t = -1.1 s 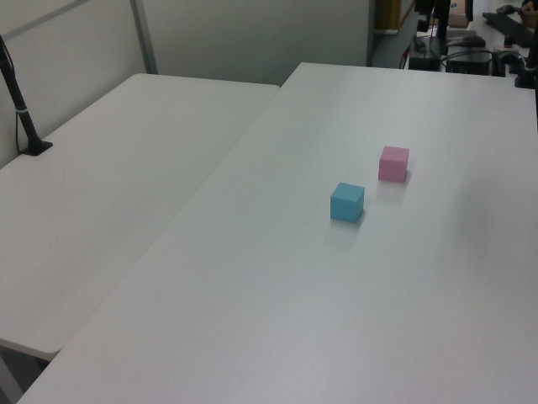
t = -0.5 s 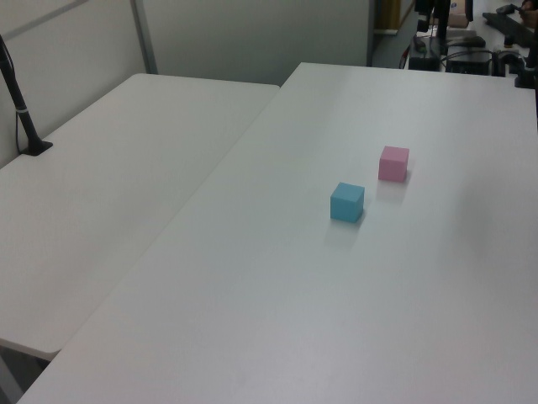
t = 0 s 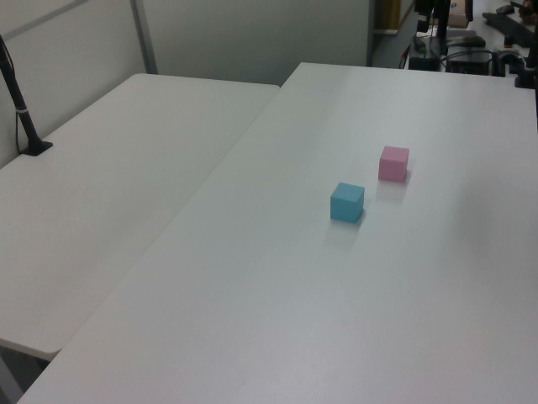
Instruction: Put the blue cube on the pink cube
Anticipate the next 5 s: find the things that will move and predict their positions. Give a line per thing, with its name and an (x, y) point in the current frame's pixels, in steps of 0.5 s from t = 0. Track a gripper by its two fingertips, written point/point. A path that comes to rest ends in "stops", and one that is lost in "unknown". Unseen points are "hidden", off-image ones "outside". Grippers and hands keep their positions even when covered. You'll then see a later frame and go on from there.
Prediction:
blue cube: (347, 202) (347, 202) (347, 202) (347, 202) (347, 202) (347, 202) (347, 198) (346, 189) (367, 157) (393, 136) (397, 139)
gripper: (438, 18)/(423, 31) (438, 19)/(423, 32) (426, 35)/(422, 48) (384, 91)/(379, 105) (361, 147)/(352, 167) (361, 176)/(348, 200) (359, 186)/(345, 211) (354, 189)/(342, 204) (377, 136)/(369, 151) (400, 125)/(395, 139) (403, 130)/(398, 144)

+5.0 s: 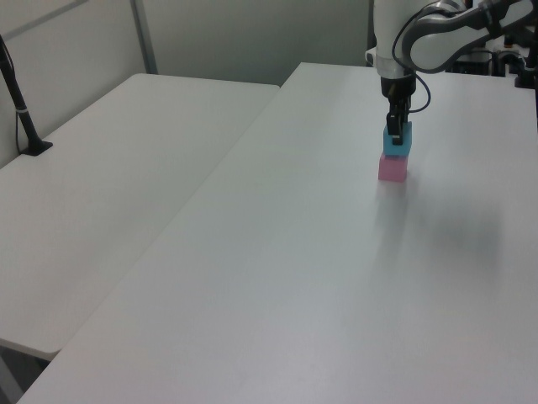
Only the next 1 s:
gripper: (403, 130)/(398, 144) (401, 127)/(393, 148) (409, 86)/(399, 105)

